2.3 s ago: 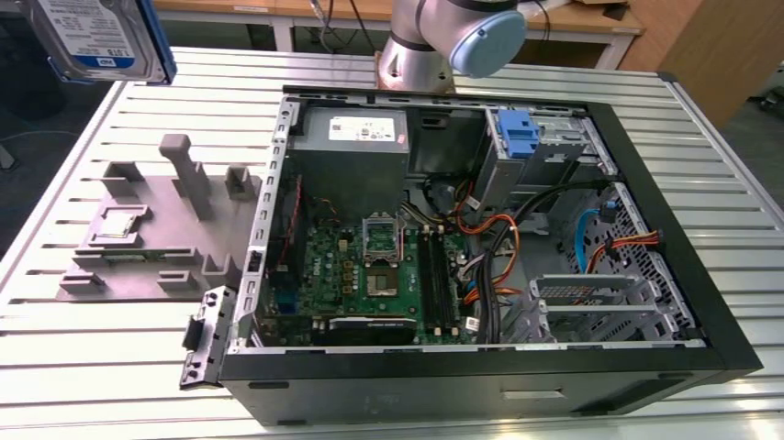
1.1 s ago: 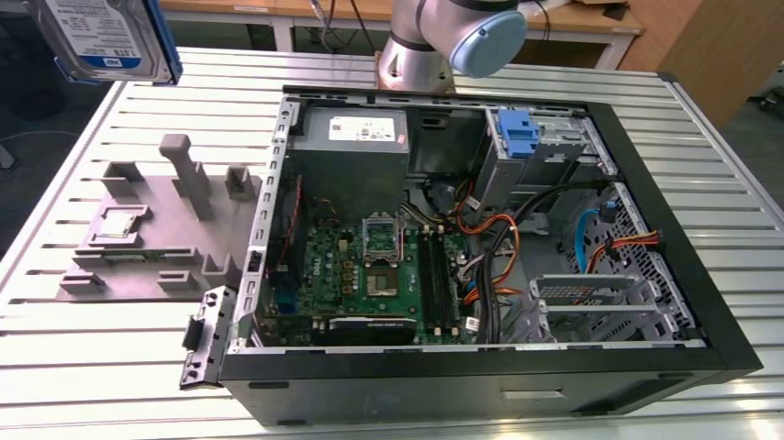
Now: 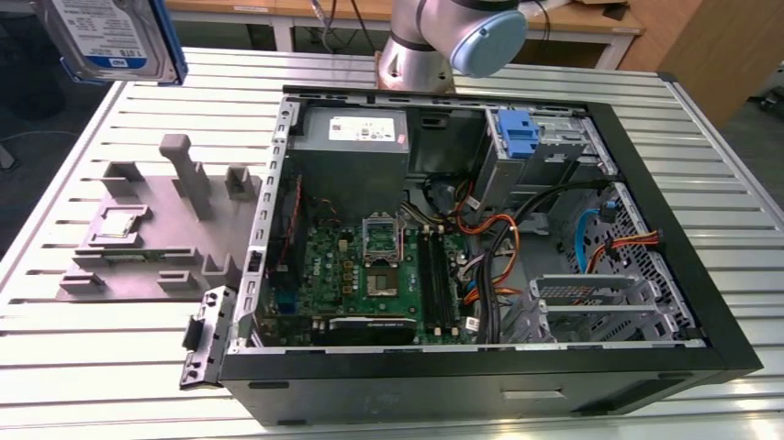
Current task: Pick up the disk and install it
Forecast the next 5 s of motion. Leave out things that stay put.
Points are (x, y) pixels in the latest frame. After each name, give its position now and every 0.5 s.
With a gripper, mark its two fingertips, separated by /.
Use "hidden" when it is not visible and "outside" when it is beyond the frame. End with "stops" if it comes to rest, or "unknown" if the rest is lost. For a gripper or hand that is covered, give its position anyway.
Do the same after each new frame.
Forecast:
hard disk in blue caddy: (107, 22) (108, 22) (109, 22) (111, 21) (114, 21) (116, 21) (119, 21) (121, 21) stops

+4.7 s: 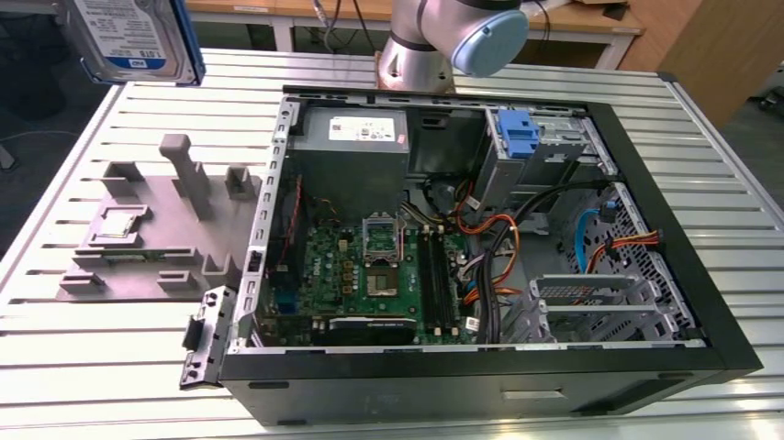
hard disk in blue caddy: (126, 21) (128, 21) (130, 21) (132, 21) (134, 22) (136, 22) (139, 22) (142, 22) (145, 22) stops

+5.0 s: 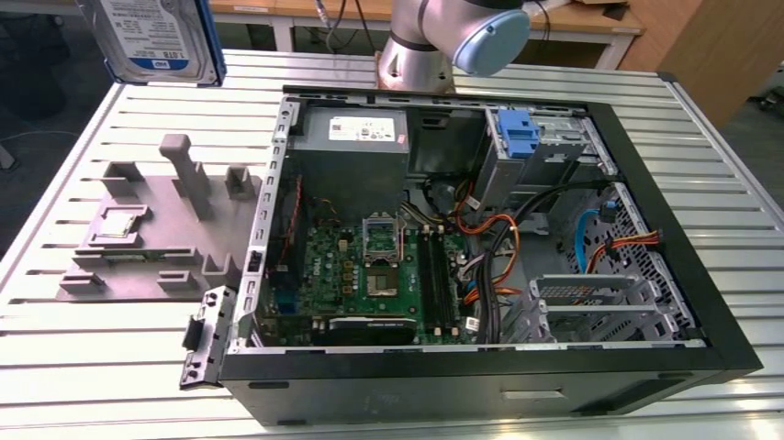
hard disk in blue caddy: (151, 22) (151, 22) (152, 23) (156, 25) (159, 27) (163, 29) (169, 31) (177, 34) (180, 36) (185, 37) (194, 39)

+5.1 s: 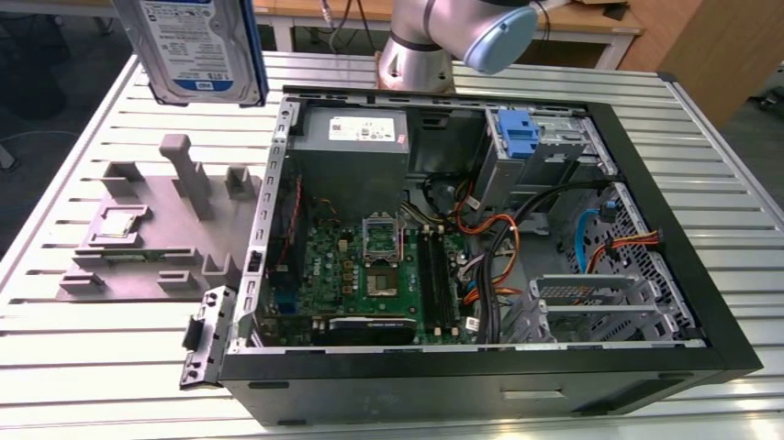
hard disk in blue caddy: (196, 39) (211, 40) (228, 41) (235, 42) (238, 42) (240, 42) (243, 43) (247, 43) (253, 44) (257, 47) (259, 48)

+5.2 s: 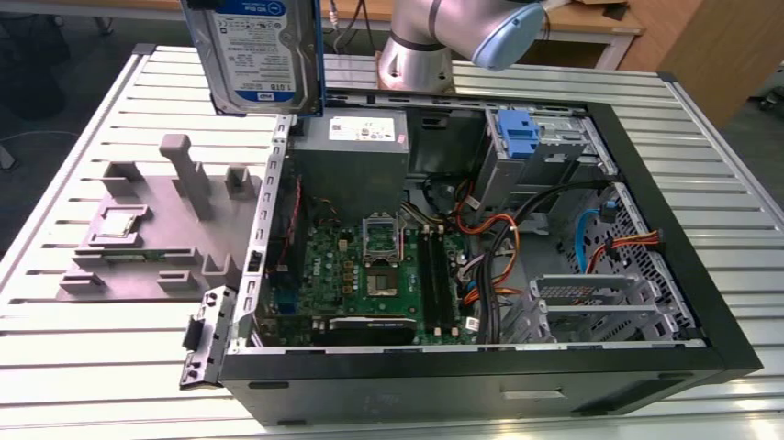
hard disk in blue caddy: (260, 49) (261, 49) (262, 50) (263, 50) (270, 50) (277, 51) (284, 51) (291, 51) (298, 52) (306, 52) (314, 52)
robot gripper: (205, 7)/(211, 0) (206, 8)/(212, 0) (208, 9)/(214, 1) (209, 10)/(216, 1) (218, 10)/(223, 2) (226, 10)/(231, 2) (234, 11)/(239, 2) (242, 11)/(247, 3) (251, 12)/(255, 3) (260, 12)/(264, 3) (269, 13)/(273, 3)

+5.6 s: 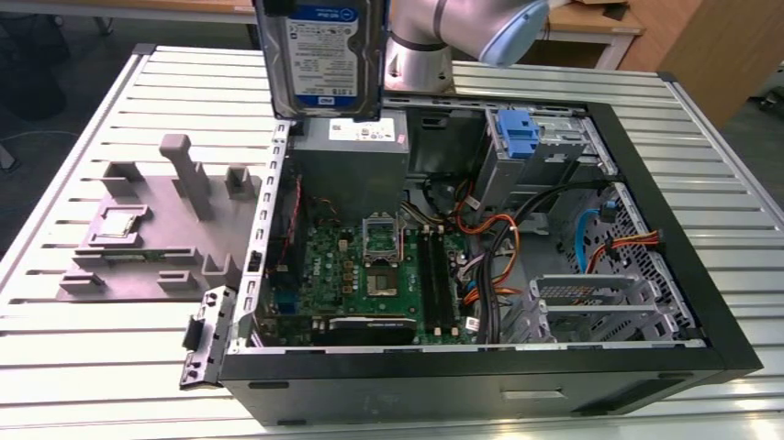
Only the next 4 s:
hard disk in blue caddy: (323, 53) (329, 56) (331, 60) (332, 65) (343, 67) (357, 69) (368, 71) (372, 75) (379, 78)
robot gripper: (279, 13)/(283, 4) (284, 17)/(288, 6) (286, 22)/(289, 9) (286, 27)/(290, 13) (299, 30)/(302, 15) (314, 32)/(317, 17) (326, 35)/(329, 19) (329, 40)/(331, 24) (339, 43)/(341, 27)

